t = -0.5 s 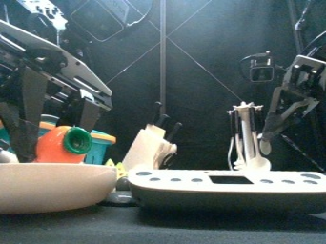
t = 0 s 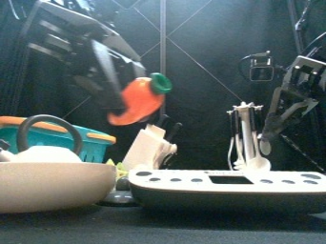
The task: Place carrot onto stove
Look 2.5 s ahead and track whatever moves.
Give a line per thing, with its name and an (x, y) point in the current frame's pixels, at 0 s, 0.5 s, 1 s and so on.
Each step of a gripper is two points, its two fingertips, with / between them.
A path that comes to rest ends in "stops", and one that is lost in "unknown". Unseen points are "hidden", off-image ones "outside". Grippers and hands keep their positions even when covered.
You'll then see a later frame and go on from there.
orange toy carrot: (141, 99) (163, 113) (186, 127) (208, 141) (211, 144) (212, 148)
left gripper: (120, 115)/(142, 108) (143, 127)/(164, 120) (166, 140)/(187, 131) (190, 152)/(210, 143) (191, 158)/(216, 151) (191, 162)/(218, 156)

